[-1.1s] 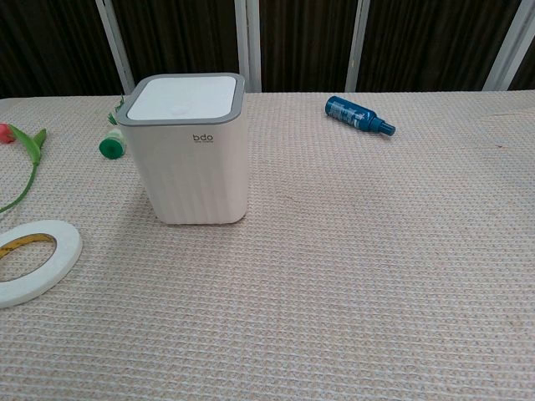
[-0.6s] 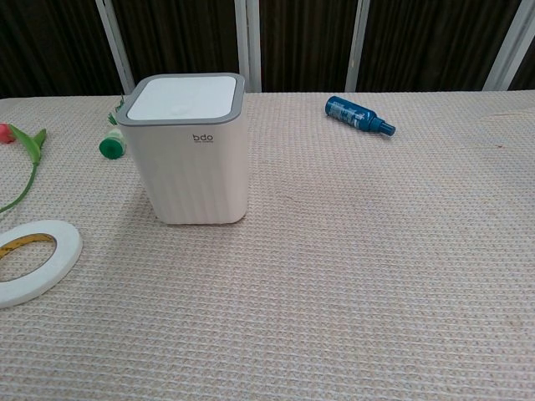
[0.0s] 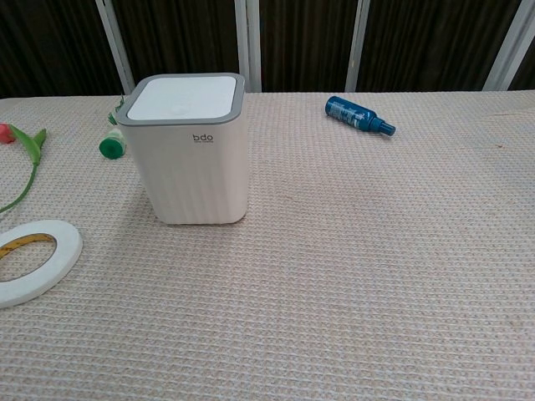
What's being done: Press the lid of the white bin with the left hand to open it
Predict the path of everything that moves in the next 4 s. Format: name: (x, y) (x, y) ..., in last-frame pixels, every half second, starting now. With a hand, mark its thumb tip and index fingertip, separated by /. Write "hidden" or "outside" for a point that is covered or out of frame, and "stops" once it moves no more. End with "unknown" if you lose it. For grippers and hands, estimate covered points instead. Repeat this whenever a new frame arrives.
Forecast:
white bin lid: (183, 98) (183, 98) (183, 98) (183, 98) (184, 98) (185, 93) (185, 83) (187, 53) (187, 53)
left robot hand: outside outside (61, 114)/(108, 92) (121, 109)/(165, 88) (138, 121)/(179, 102) (144, 125)/(185, 97) (142, 117)/(187, 76) outside outside

